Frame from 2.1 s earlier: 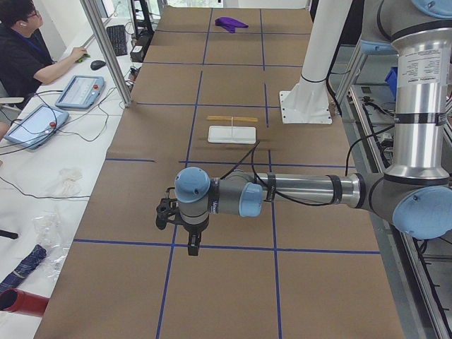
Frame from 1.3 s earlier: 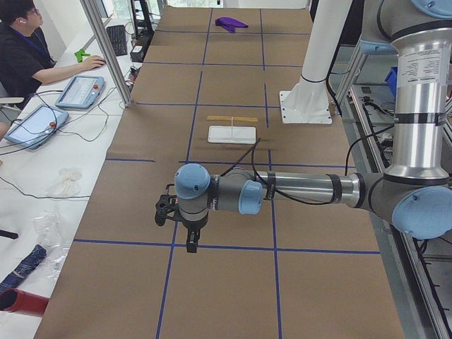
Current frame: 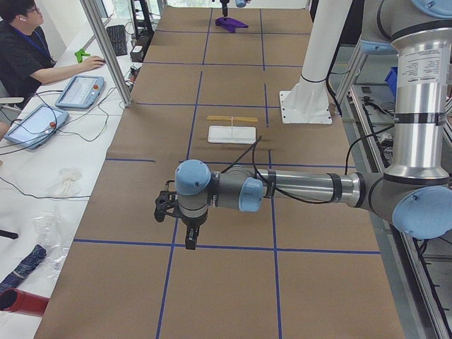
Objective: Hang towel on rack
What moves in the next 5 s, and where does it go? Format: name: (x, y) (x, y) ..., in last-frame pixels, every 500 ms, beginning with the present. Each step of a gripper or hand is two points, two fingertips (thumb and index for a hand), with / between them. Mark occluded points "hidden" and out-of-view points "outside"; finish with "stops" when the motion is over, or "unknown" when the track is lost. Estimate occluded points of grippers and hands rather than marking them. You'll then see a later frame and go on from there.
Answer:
purple towel: (230, 24) (230, 24) (228, 25) (219, 20) (209, 16) (201, 17) (198, 32) (198, 40) (201, 41) (203, 42) (205, 43)
hand on the left: (99, 60)/(105, 61) (99, 60)/(105, 61) (99, 60)/(105, 61) (99, 60)/(105, 61) (99, 60)/(105, 61) (99, 60)/(105, 61) (99, 60)/(105, 61) (86, 54)/(90, 53) (60, 41)/(61, 39) (35, 29)/(32, 25) (43, 33)/(41, 29)
hand on the right: outside (92, 33)/(97, 32) (107, 34)/(117, 32) (112, 35)/(122, 32) (112, 35)/(121, 32) (112, 35)/(121, 32) (112, 35)/(121, 31) (111, 33)/(120, 29) (109, 29)/(116, 24) (107, 26)/(113, 19) (97, 29)/(101, 24)
robot's left gripper: (193, 244)/(197, 219) (192, 243)/(197, 217) (192, 242)/(197, 217) (191, 241)/(196, 216) (175, 226)/(185, 203) (165, 197)/(174, 175) (165, 167)/(168, 145) (180, 130)/(175, 110) (201, 100)/(191, 83) (205, 81)/(193, 66) (209, 69)/(195, 55)
robot's right gripper: (227, 23)/(225, 17) (227, 25)/(226, 19) (225, 24)/(225, 23) (218, 18)/(217, 18) (205, 6)/(205, 5) (195, 10)/(196, 10) (194, 23)/(195, 23) (195, 33)/(196, 34) (200, 36)/(202, 37) (203, 34)/(204, 35) (203, 33)/(204, 34)

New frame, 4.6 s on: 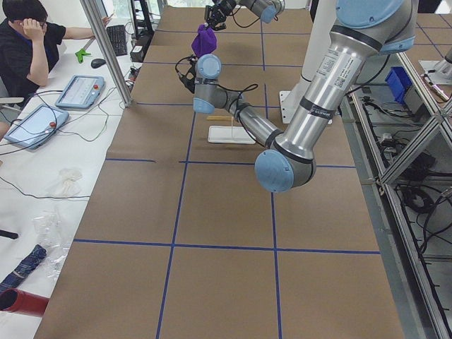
purple towel: (204, 42) (205, 43) (206, 43) (206, 43) (206, 43) (208, 45) (209, 46) (210, 52) (212, 61) (213, 71) (218, 79)
hand on the left: (28, 25)/(24, 20) (48, 36)/(48, 32) (68, 46)/(72, 44) (84, 54)/(91, 52) (80, 52)/(86, 50) (80, 53)/(87, 51) stops
hand on the right: (107, 25)/(112, 18) (93, 30)/(97, 27) (80, 36)/(82, 36) (70, 41)/(71, 45) (73, 42)/(72, 48) stops
robot's left gripper: (206, 77)/(193, 62) (210, 67)/(196, 54) (213, 65)/(199, 51) (214, 63)/(200, 50) (212, 61)/(202, 52) (208, 55)/(208, 54) (207, 50)/(207, 50) (207, 46)/(207, 46) (208, 39)/(207, 38) (205, 31)/(204, 30) (204, 34)/(204, 33)
robot's right gripper: (203, 33)/(204, 35) (203, 33)/(205, 34) (204, 32)/(205, 33) (205, 33)/(206, 34) (205, 34)/(206, 35) (206, 33)/(207, 35) (208, 38)/(209, 39) (211, 40)/(218, 47) (210, 40)/(218, 45) (206, 38)/(211, 37) (207, 30)/(209, 24)

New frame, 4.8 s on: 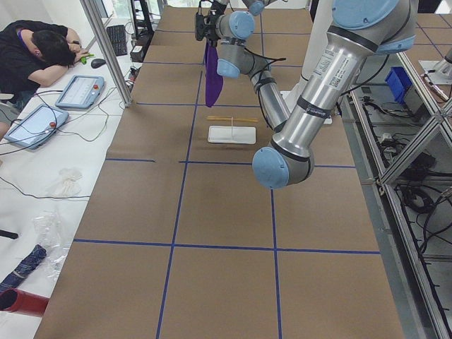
purple towel: (213, 76) (224, 83) (235, 89) (240, 98) (237, 109) (234, 118) (234, 122) (234, 125) stops
robot's left gripper: (204, 31)/(204, 30) (208, 43)/(208, 43) (225, 60)/(224, 59) (235, 79)/(235, 79) (230, 100)/(229, 100) (227, 117)/(227, 117) (228, 130)/(223, 122) (226, 132)/(221, 121) (203, 137)/(205, 127) (173, 171)/(182, 156) (166, 225)/(175, 203)
robot's right gripper: (206, 35)/(209, 30) (212, 24)/(212, 16) (220, 15)/(218, 7) (225, 11)/(221, 3) (227, 11)/(224, 4) (227, 11)/(224, 5) (225, 10)/(222, 3) (225, 7)/(224, 0) (227, 5)/outside stops

